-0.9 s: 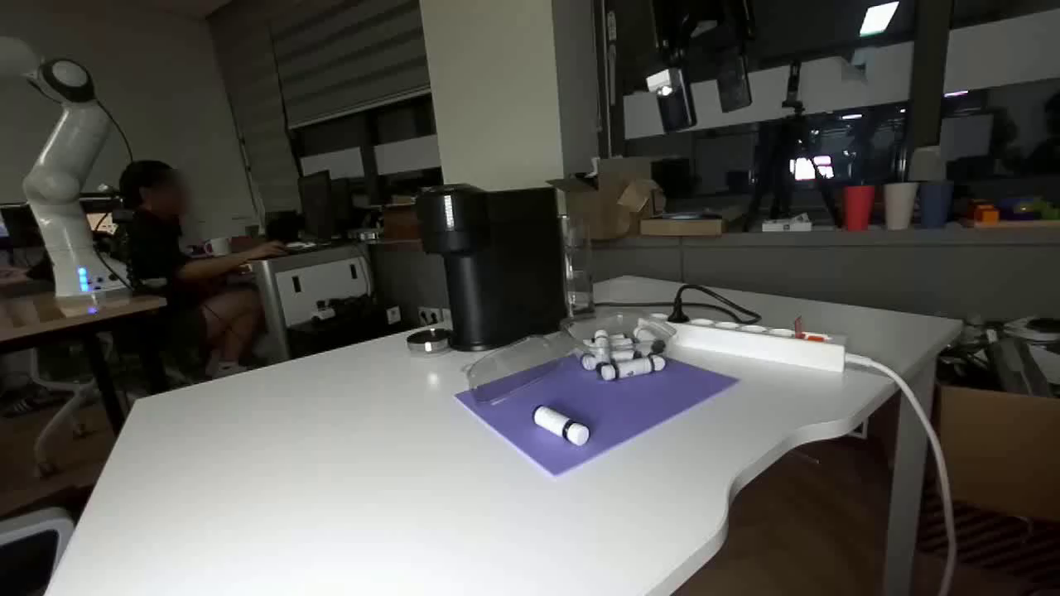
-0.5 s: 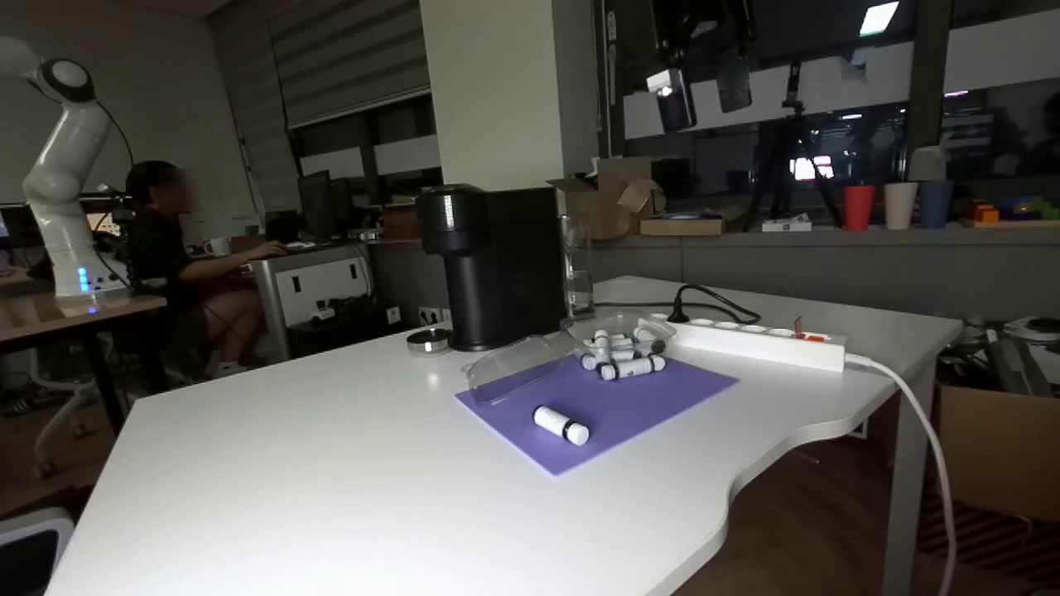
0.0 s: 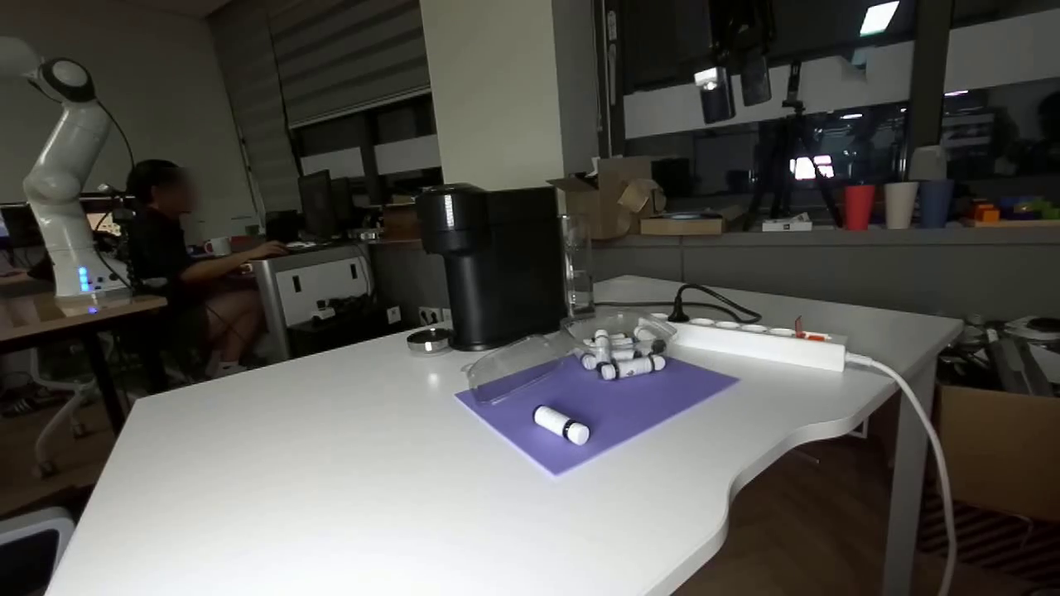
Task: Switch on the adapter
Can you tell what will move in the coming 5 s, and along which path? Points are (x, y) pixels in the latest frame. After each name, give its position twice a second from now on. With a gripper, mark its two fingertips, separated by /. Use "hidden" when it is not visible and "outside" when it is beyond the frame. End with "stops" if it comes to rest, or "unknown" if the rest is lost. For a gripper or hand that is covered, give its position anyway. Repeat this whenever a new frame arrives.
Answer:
gripper: (751, 102)/(719, 118) (795, 127)/(785, 137) (800, 173)/(797, 175) (813, 194)/(813, 194) (813, 196)/(813, 196) (844, 253)/(844, 253) (842, 300)/(842, 300) (821, 309)/(820, 309) (817, 328)/(817, 328) stops

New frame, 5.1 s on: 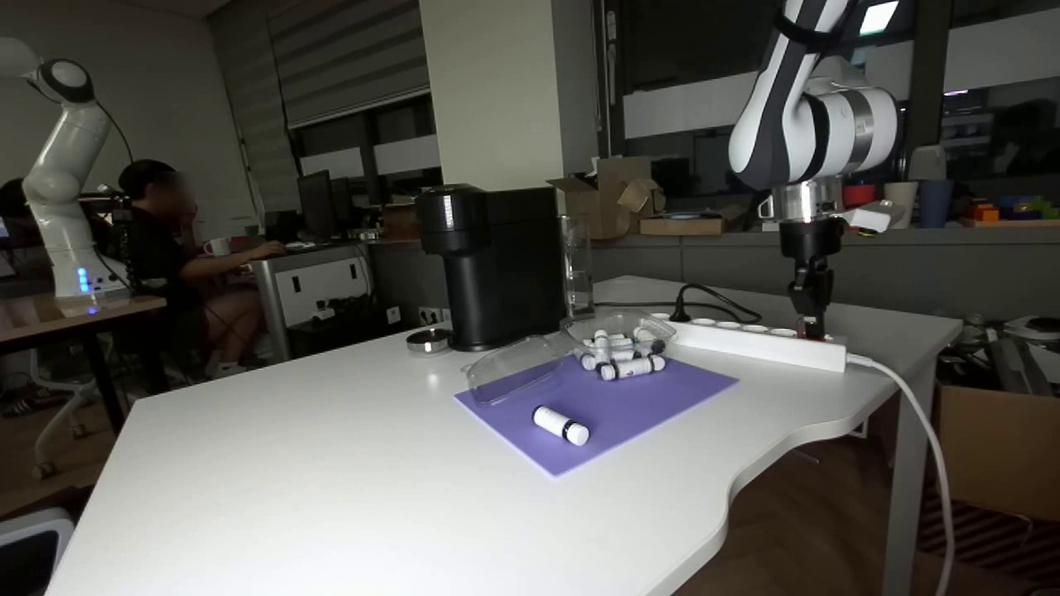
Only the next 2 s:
gripper: (816, 336)/(816, 336) (817, 336)/(817, 336) (821, 336)/(821, 337) (805, 283)/(805, 283) (813, 208)/(805, 210)

